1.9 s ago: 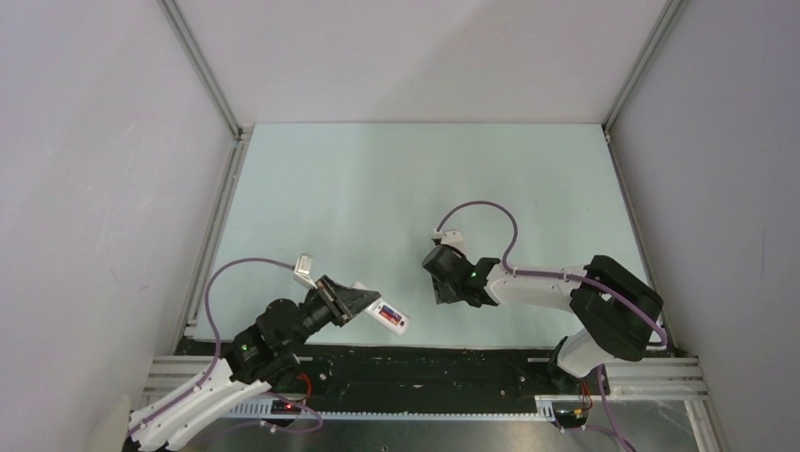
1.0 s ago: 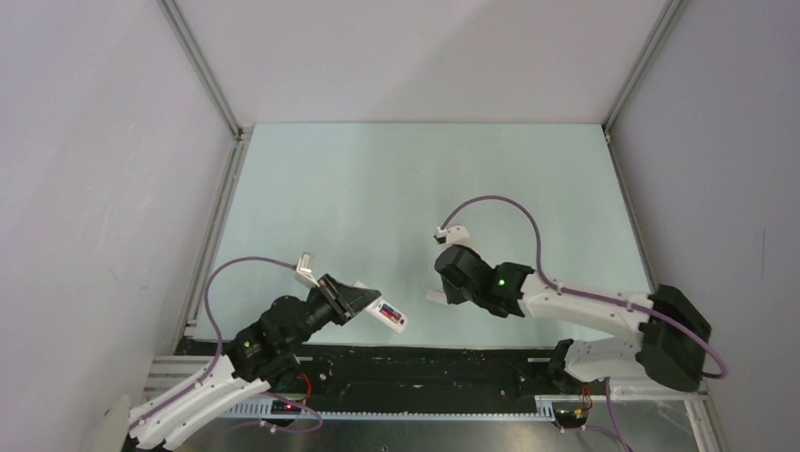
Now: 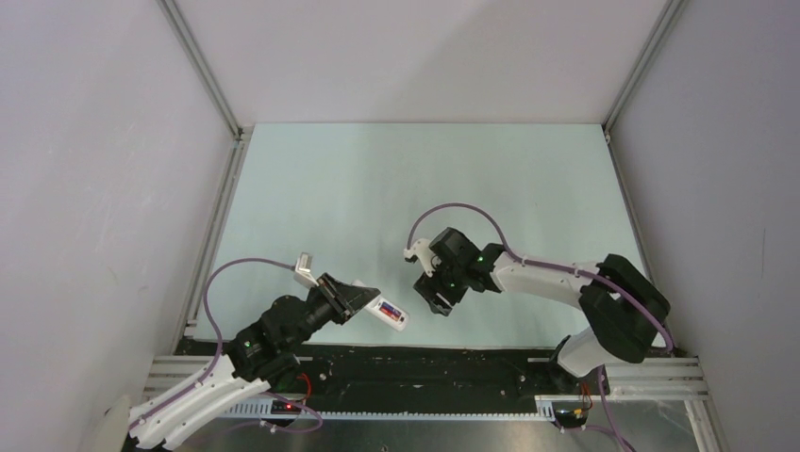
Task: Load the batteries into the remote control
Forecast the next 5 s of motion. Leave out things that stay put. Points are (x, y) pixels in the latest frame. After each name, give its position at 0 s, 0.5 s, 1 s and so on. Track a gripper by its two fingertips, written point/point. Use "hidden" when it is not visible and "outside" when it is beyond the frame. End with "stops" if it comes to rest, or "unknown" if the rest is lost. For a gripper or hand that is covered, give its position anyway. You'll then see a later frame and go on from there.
robot's right gripper: (433, 309)/(445, 290) (430, 305)/(442, 286) (426, 304)/(437, 289) (419, 312)/(434, 299) (421, 315)/(440, 303) (420, 324)/(436, 313) (421, 323)/(430, 317) (424, 320)/(432, 315) (439, 310)/(447, 306) (441, 302)/(448, 297) (416, 315)/(422, 306)

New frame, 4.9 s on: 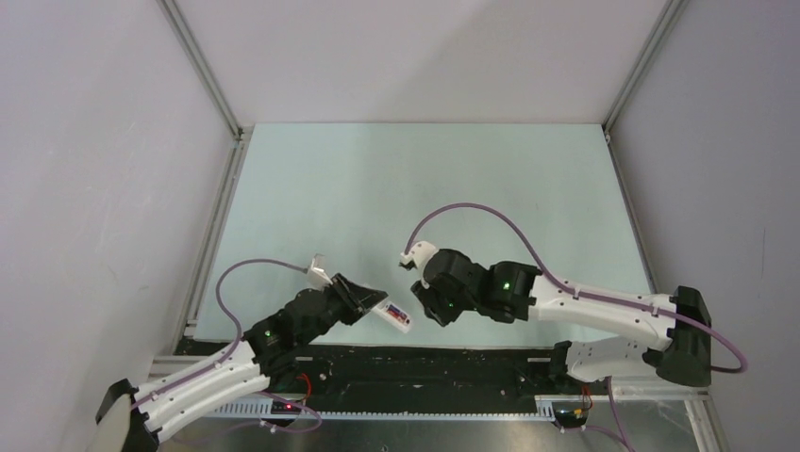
robot's right gripper: (428, 312)/(434, 305) (403, 316)/(408, 307) (403, 320)/(408, 311) (405, 319)/(410, 310) (402, 319)/(408, 310) (401, 320)/(407, 310) (395, 323)/(404, 309) (396, 319)/(405, 304) (396, 317)/(406, 300) (397, 317)/(407, 300) (388, 314)/(402, 291)

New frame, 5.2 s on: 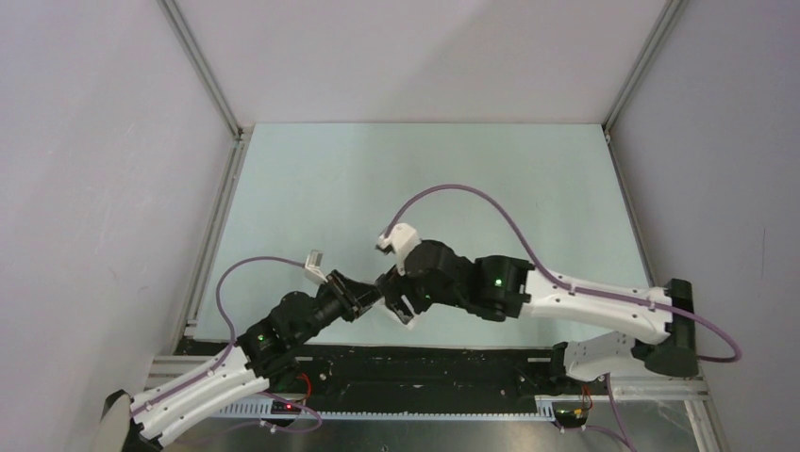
white remote control: (391, 306) (380, 295) (381, 295) (381, 295) (381, 295) (381, 295) (380, 295) (378, 293) stops
white battery cover: (404, 315) (393, 301) (394, 302) (395, 302) (395, 302) (395, 302) (394, 302) (392, 301) stops
robot's left gripper: (386, 290)/(387, 287) (377, 280)/(377, 278) (376, 279)/(376, 277) (376, 279)/(376, 277) (376, 279)/(376, 277) (375, 278)/(375, 275) (375, 278)/(375, 275) (374, 278)/(374, 275) (371, 276)/(370, 273) stops
robot's right gripper: (388, 302)/(409, 279) (396, 300)/(424, 292) (404, 291)/(428, 295) (397, 292)/(416, 297) (394, 294)/(407, 298) (393, 295)/(402, 298) (391, 294)/(406, 299) (397, 288)/(412, 293) (392, 291)/(401, 294) (386, 294)/(392, 296) (384, 292)/(389, 293)

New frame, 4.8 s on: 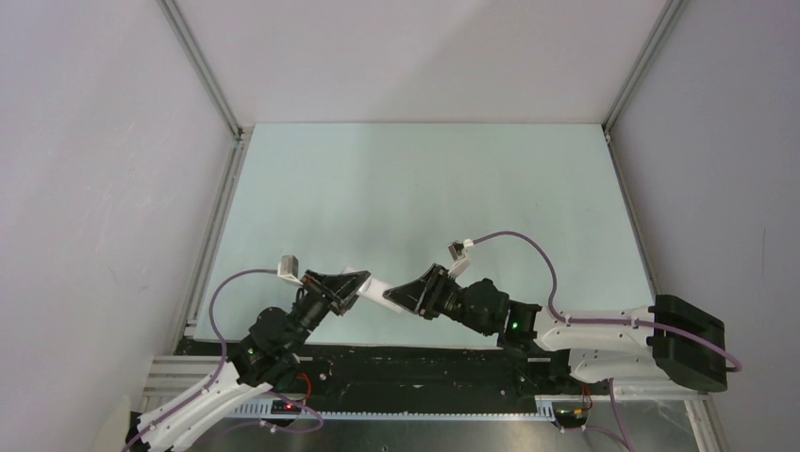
white remote control: (374, 291) (374, 291) (399, 276) hidden hidden (455, 271) (460, 273) stops
white battery cover: (388, 297) (388, 297) (413, 283) hidden hidden hidden hidden hidden hidden hidden hidden
robot's left gripper: (369, 274)/(369, 271) (368, 271)/(367, 268) (373, 281)/(372, 267) (366, 281)/(376, 269) (364, 284)/(375, 273) (361, 281)/(371, 271) (361, 283)/(371, 272) (361, 283)/(371, 272) (342, 271)/(354, 262) (334, 273)/(352, 264) (333, 283)/(357, 276)
robot's right gripper: (385, 293)/(390, 295) (384, 290)/(388, 291) (400, 284)/(403, 285) (447, 256)/(455, 255) (456, 260)/(463, 257) (459, 279)/(464, 275) (459, 291)/(465, 286) (454, 294)/(472, 281) (417, 292)/(444, 279) (434, 292)/(465, 281) (453, 307)/(478, 300)

